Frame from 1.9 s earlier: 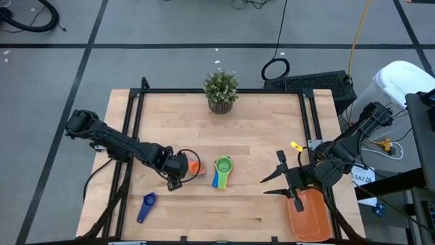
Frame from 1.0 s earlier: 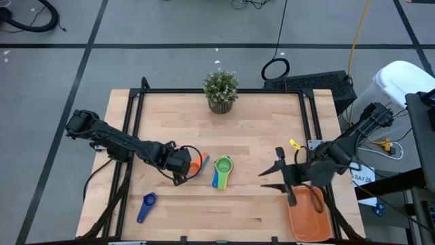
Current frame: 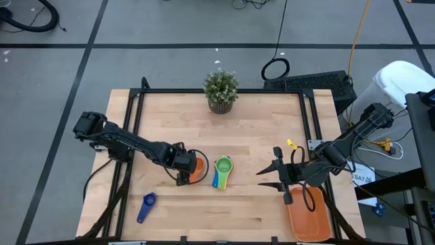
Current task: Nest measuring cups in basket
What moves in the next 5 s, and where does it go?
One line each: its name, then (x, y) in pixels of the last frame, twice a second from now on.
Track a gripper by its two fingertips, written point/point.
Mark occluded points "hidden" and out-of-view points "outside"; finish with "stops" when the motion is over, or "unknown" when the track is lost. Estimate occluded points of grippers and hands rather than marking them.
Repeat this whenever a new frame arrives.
robot's left gripper: (187, 160)/(189, 172) (182, 153)/(185, 170) (181, 148)/(185, 164) (174, 145)/(179, 161) (183, 139)/(189, 156) (183, 140)/(191, 154) (186, 147)/(193, 162) (187, 149)/(192, 164) (187, 154)/(190, 164) (184, 160)/(184, 160) (184, 154)/(184, 155)

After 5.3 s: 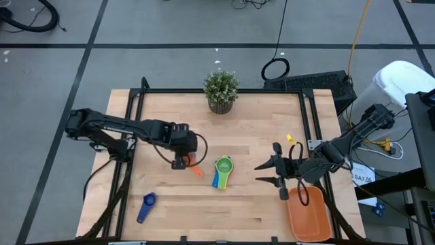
orange measuring cup: (193, 165) (204, 165) (214, 167) (216, 168) (217, 168) stops
teal measuring cup: (193, 165) (204, 166) (214, 168) (216, 169) (217, 169) stops
robot's left gripper: (190, 150)/(190, 150) (205, 147)/(205, 148) (220, 150)/(219, 151) (224, 152)/(223, 153) (225, 156)/(225, 156) (225, 156)/(224, 157) (223, 155)/(222, 157) (223, 155)/(220, 160) (223, 151)/(219, 159) (213, 150)/(210, 160) (196, 142)/(197, 154)

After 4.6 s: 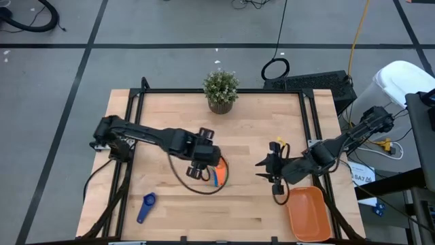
robot's left gripper: (210, 149)/(207, 159) (192, 142)/(193, 154) (180, 153)/(183, 165) (185, 164)/(185, 167) (184, 162)/(184, 162) (184, 163)/(184, 163) (184, 164)/(184, 164) (184, 164)/(184, 164) (176, 168)/(176, 168) (157, 187)/(157, 187) (149, 197)/(149, 197)
robot's right gripper: (255, 174)/(255, 166) (247, 183)/(247, 176) (240, 180)/(240, 177) (239, 176)/(239, 176) (234, 178)/(234, 178) (230, 181)/(230, 181) (226, 181)/(226, 181) (225, 179)/(225, 179) (230, 178)/(230, 178) (236, 172)/(236, 172) (240, 170)/(240, 170)

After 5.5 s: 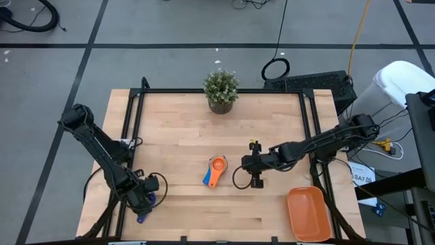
dark blue measuring cup: (147, 207) (147, 207) (148, 206) (171, 192) (194, 167) (209, 171) (214, 170) stops
robot's left gripper: (148, 194)/(149, 200) (147, 192)/(148, 200) (150, 195)/(150, 195) (173, 182)/(173, 182) (194, 157)/(195, 158) (209, 160)/(209, 160) (212, 156)/(212, 157) (215, 158)/(216, 159) (214, 158)/(216, 161) (215, 145)/(216, 149) (201, 139)/(202, 144)
robot's right gripper: (242, 168)/(242, 168) (243, 170)/(243, 170) (244, 172)/(244, 172) (244, 171)/(244, 171) (244, 171)/(244, 171) (245, 172)/(245, 172) (247, 178)/(247, 178) (248, 183)/(248, 183) (248, 185)/(248, 185) (244, 181)/(243, 179) (237, 178)/(235, 168)

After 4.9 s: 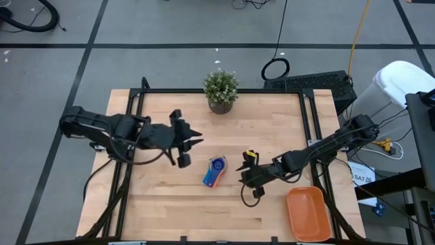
orange measuring cup: (217, 171) (217, 171) (217, 171) (217, 171) (217, 171) (217, 170) (218, 170) (220, 169) (227, 169) (237, 173) (241, 175)
teal measuring cup: (217, 171) (217, 171) (217, 171) (217, 171) (217, 171) (217, 170) (218, 170) (220, 169) (227, 169) (237, 173) (241, 175)
green measuring cup: (217, 171) (217, 171) (217, 171) (217, 171) (217, 171) (217, 170) (218, 170) (220, 169) (227, 169) (237, 173) (241, 175)
light blue measuring cup: (215, 169) (215, 169) (215, 169) (215, 169) (215, 169) (215, 169) (216, 169) (218, 168) (225, 169) (234, 173) (239, 174)
dark blue measuring cup: (215, 171) (215, 171) (215, 171) (215, 171) (216, 171) (216, 171) (217, 170) (219, 168) (226, 169) (236, 173) (241, 174)
robot's left gripper: (203, 135)/(204, 140) (188, 140)/(189, 145) (178, 144)/(180, 148) (172, 153)/(174, 157) (172, 154)/(174, 159) (171, 157)/(173, 161) (171, 157)/(173, 161) (170, 158)/(172, 162) (170, 160)/(171, 164) stops
robot's right gripper: (238, 179)/(236, 170) (231, 179)/(229, 170) (224, 178)/(218, 170) (217, 175)/(210, 164) (225, 176)/(217, 165) (226, 177)/(219, 164) (229, 178)/(222, 165) (235, 177)/(228, 164) (244, 182)/(237, 169) (256, 186)/(249, 172) (254, 187)/(247, 172)

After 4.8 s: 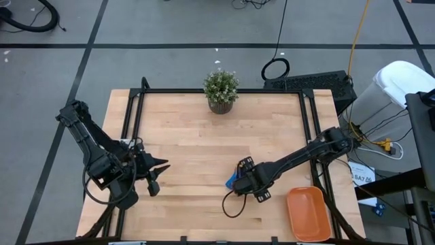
orange measuring cup: (241, 175) (243, 175) (245, 175) (248, 174) (250, 172) hidden hidden hidden hidden hidden hidden
teal measuring cup: (241, 175) (243, 175) (245, 175) (248, 174) (250, 172) hidden hidden hidden hidden hidden hidden
green measuring cup: (241, 175) (243, 175) (245, 175) (248, 174) (250, 172) hidden hidden hidden hidden hidden hidden
light blue measuring cup: (238, 174) (240, 175) (242, 174) (246, 173) (248, 172) (247, 171) hidden hidden hidden hidden hidden
dark blue measuring cup: (240, 174) (242, 175) (244, 175) (248, 174) (250, 172) hidden hidden hidden hidden hidden hidden
robot's right gripper: (256, 188)/(249, 174) (251, 184)/(245, 169) (246, 189)/(239, 174) (245, 191)/(237, 177) (245, 188)/(237, 174) (244, 180)/(237, 165) (246, 178)/(241, 163) (246, 175)/(241, 161) stops

